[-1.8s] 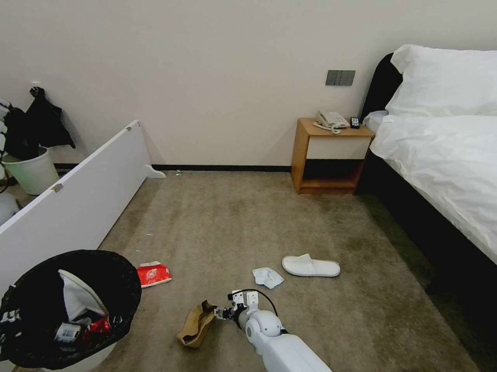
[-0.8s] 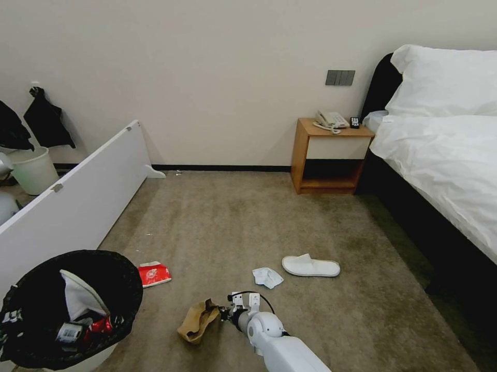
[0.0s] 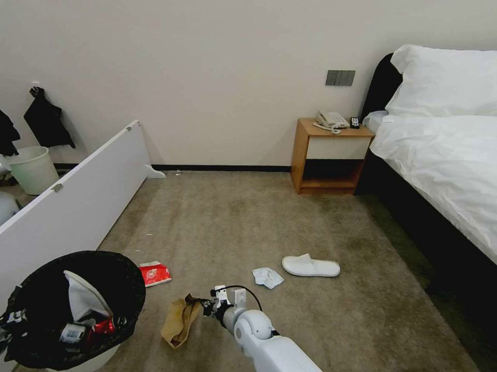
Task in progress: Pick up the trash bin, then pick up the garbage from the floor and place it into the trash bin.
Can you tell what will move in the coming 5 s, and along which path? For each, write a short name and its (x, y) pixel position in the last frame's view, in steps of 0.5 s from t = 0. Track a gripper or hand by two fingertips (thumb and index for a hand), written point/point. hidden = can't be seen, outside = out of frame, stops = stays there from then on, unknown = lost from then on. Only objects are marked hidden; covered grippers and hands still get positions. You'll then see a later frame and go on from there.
trash bin with black liner: (75, 312) (84, 312) (102, 313) (112, 315) (111, 315) (111, 315) (111, 315) (113, 313) (115, 312) (115, 312) (121, 315)
brown paper bag: (181, 322) (165, 307) (181, 281) (185, 244) (197, 224) (169, 208) (127, 236) (134, 261) (141, 287) (140, 292) (144, 296)
robot's left gripper: (18, 307)/(21, 306) (30, 306)/(32, 305) (54, 304)/(57, 303) (65, 304)/(67, 303) (63, 306)/(66, 305) (63, 305)/(66, 305) (63, 305)/(65, 304) (61, 304)/(63, 303) (66, 303)/(68, 302) (67, 303)/(69, 303) (73, 306)/(75, 306)
robot's right gripper: (203, 305)/(203, 305) (190, 288)/(189, 288) (205, 260)/(205, 260) (214, 226)/(214, 226) (225, 206)/(225, 206) (203, 187)/(203, 187) (166, 208)/(166, 208) (161, 228)/(161, 228) (158, 251)/(151, 255) (165, 257)/(139, 271) (167, 254)/(134, 272)

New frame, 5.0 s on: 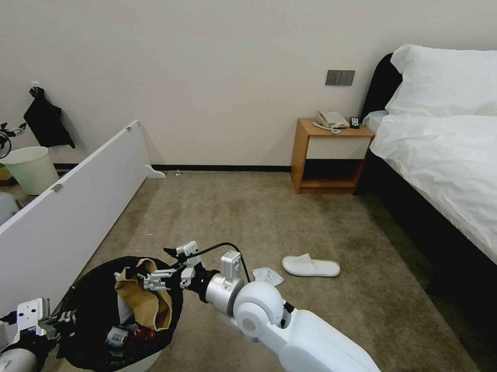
trash bin with black liner: (121, 315) (111, 312) (108, 313) (104, 314) (101, 315) (100, 315) (99, 315) (100, 315) (100, 315) (105, 315) (116, 318)
brown paper bag: (144, 296) (135, 290) (132, 290) (128, 291) (124, 291) (123, 292) (123, 292) (123, 293) (124, 293) (129, 292) (140, 296)
flattened red paper cup: hidden hidden hidden hidden (153, 274) (153, 274) (153, 274) (172, 269) (216, 258) (219, 258) (221, 258)
robot's left gripper: (73, 306)/(75, 306) (62, 304)/(65, 304) (50, 307)/(52, 307) (50, 311)/(52, 310) (52, 307)/(54, 307) (49, 307)/(51, 307) (50, 309)/(52, 308) (51, 309)/(53, 308) (52, 309)/(54, 308) (54, 310)/(56, 309) (66, 311)/(68, 311)
robot's right gripper: (167, 254)/(134, 272) (227, 202)/(197, 208) (347, 240)/(317, 238) (399, 282)/(360, 282) (403, 291)/(362, 291) (398, 296)/(359, 295) (397, 295)/(357, 295) (395, 295)/(356, 294) (393, 294)/(355, 294) (389, 297)/(351, 298) (386, 302)/(348, 305)

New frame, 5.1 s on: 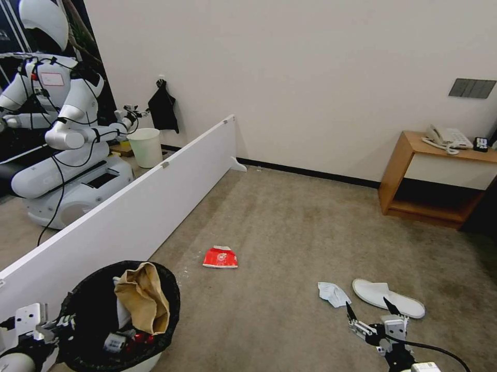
trash bin with black liner: (120, 319) (134, 319) (138, 299) (130, 295) (127, 293) (128, 293) (128, 292) (128, 292) (129, 292) (131, 291) (134, 291)
brown paper bag: (143, 298) (157, 298) (161, 279) (152, 274) (149, 271) (150, 272) (150, 271) (150, 271) (151, 271) (153, 271) (155, 271)
flattened red paper cup: (221, 258) (221, 258) (221, 258) (221, 258) (221, 258) (221, 258) (221, 258) (220, 261) (220, 265) (219, 272) (219, 280)
robot's left gripper: (69, 312)/(71, 311) (88, 310)/(90, 310) (94, 289)/(96, 288) (86, 280)/(88, 279) (81, 283)/(83, 283) (81, 285)/(83, 284) (82, 283)/(84, 283) (82, 283)/(84, 283) (83, 283)/(85, 283) (86, 282)/(88, 282) (87, 281)/(89, 280)
robot's right gripper: (386, 302)/(348, 305) (382, 302)/(345, 306) (373, 304)/(337, 309) (364, 306)/(329, 312) (363, 305)/(328, 311) (363, 305)/(329, 311) (363, 305)/(329, 311) (362, 304)/(328, 310) (362, 304)/(327, 310) (363, 303)/(329, 309) (363, 300)/(328, 306)

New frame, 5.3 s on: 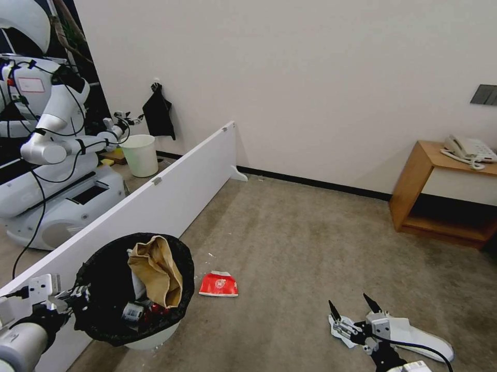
trash bin with black liner: (135, 291) (136, 293) (136, 294) (137, 295) (137, 295) (135, 298) (130, 305) (127, 308) stops
brown paper bag: (156, 271) (157, 273) (158, 274) (159, 275) (159, 276) (158, 279) (154, 285) (152, 288) (154, 292) stops
flattened red paper cup: (218, 284) (218, 292) (218, 301) (217, 308) (216, 315) (216, 319) stops
black plastic bag: hidden hidden hidden hidden hidden hidden (93, 84) (143, 113) (147, 116) stops
human hand: outside outside outside outside outside outside (108, 51)/(106, 56) (143, 78)/(141, 82) (147, 83)/(146, 88) (111, 93)/(109, 98) outside
robot's left gripper: (89, 282)/(91, 281) (88, 285)/(90, 285) (90, 285)/(92, 284) (91, 285)/(93, 284) (92, 285)/(94, 284) (91, 285)/(93, 285) (83, 295)/(85, 294) (79, 299)/(81, 298) (79, 302)/(81, 302) (81, 301)/(83, 300) (83, 300)/(85, 300)
robot's right gripper: (365, 298)/(331, 304) (363, 298)/(328, 305) (364, 298)/(329, 305) (363, 296)/(329, 303) (363, 296)/(329, 303) (364, 296)/(329, 304) (351, 280)/(321, 288) (308, 266)/(282, 275) (274, 276)/(252, 289) (250, 284)/(229, 298) (241, 288)/(220, 305)

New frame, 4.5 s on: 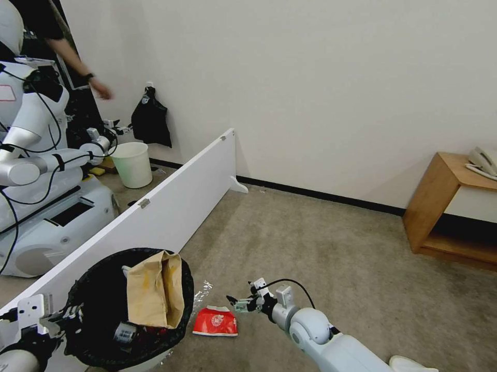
flattened red paper cup: (215, 322) (215, 322) (215, 322) (215, 322) (215, 322) (215, 322) (215, 322) (216, 321) (217, 320) (219, 306) (224, 270)
robot's left gripper: (81, 301)/(83, 300) (83, 300)/(85, 300) (82, 300)/(84, 299) (82, 299)/(84, 298) (82, 299)/(84, 298) (81, 299)/(83, 298) (82, 299)/(84, 298) (82, 299)/(84, 299) (81, 299)/(83, 299) (81, 299)/(83, 299) (96, 297)/(98, 296)
robot's right gripper: (250, 284)/(229, 298) (241, 288)/(220, 305) (236, 294)/(216, 311) (236, 298)/(217, 316) (237, 302)/(218, 319) (235, 304)/(216, 321) (232, 305)/(213, 322) (227, 310)/(217, 319) (226, 315)/(226, 315) (227, 310)/(227, 310) (248, 263)/(248, 263)

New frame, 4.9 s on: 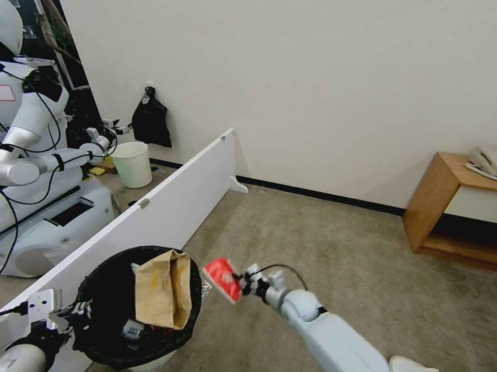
trash bin with black liner: (137, 309) (142, 311) (147, 312) (146, 312) (144, 313) (144, 314) (144, 314) (144, 315) (144, 315) stops
brown paper bag: (163, 291) (168, 293) (172, 296) (171, 296) (169, 297) (165, 303) (161, 311) (163, 314) (161, 320) (162, 322) (162, 326)
flattened red paper cup: (223, 280) (226, 230) (230, 181) (174, 189) (149, 227) (150, 263) (142, 281) (135, 291) (141, 300) (143, 300) (144, 304)
robot's left gripper: (92, 297)/(94, 296) (102, 295)/(104, 294) (102, 298)/(104, 298) (101, 300)/(103, 299) (96, 302)/(98, 301) (96, 302)/(98, 302) (97, 302)/(99, 301) (98, 302)/(100, 302) (98, 303)/(100, 303) (98, 305)/(100, 305) (97, 309)/(99, 308)
robot's right gripper: (237, 271)/(237, 271) (282, 221)/(282, 221) (266, 177)/(266, 177) (186, 189)/(186, 189) (168, 226)/(167, 226) (170, 260)/(170, 260) (160, 275)/(160, 275) (151, 285)/(151, 285) (163, 279)/(151, 296) (180, 272)/(156, 306) (194, 234)/(167, 264)

